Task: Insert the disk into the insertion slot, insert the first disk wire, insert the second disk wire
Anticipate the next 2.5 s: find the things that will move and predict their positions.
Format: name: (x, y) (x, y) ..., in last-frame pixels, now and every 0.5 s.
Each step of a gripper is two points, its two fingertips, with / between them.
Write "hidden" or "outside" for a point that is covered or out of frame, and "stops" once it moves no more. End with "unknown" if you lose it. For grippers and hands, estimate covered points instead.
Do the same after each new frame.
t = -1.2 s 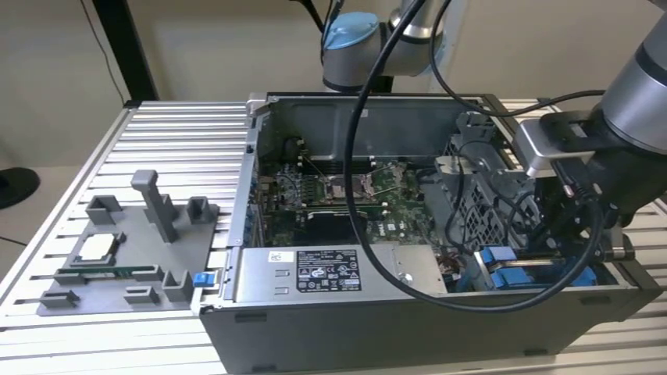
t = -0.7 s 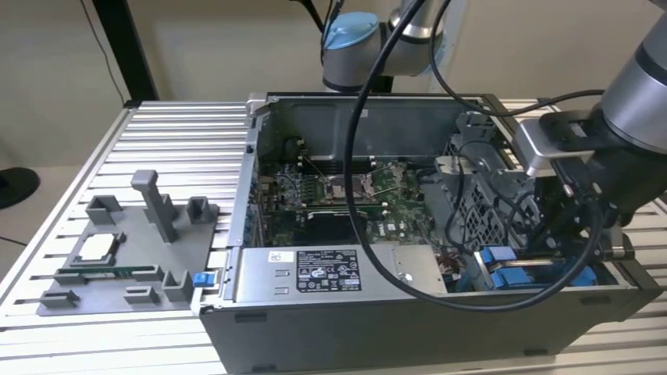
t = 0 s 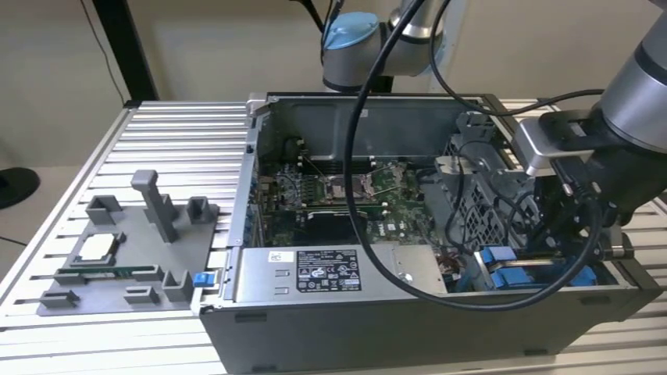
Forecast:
gripper: (537, 242)/(537, 242) (538, 242)/(538, 242) (537, 243)/(537, 243) (536, 245)/(536, 245) (526, 209)/(557, 275) (534, 197)/(567, 265)

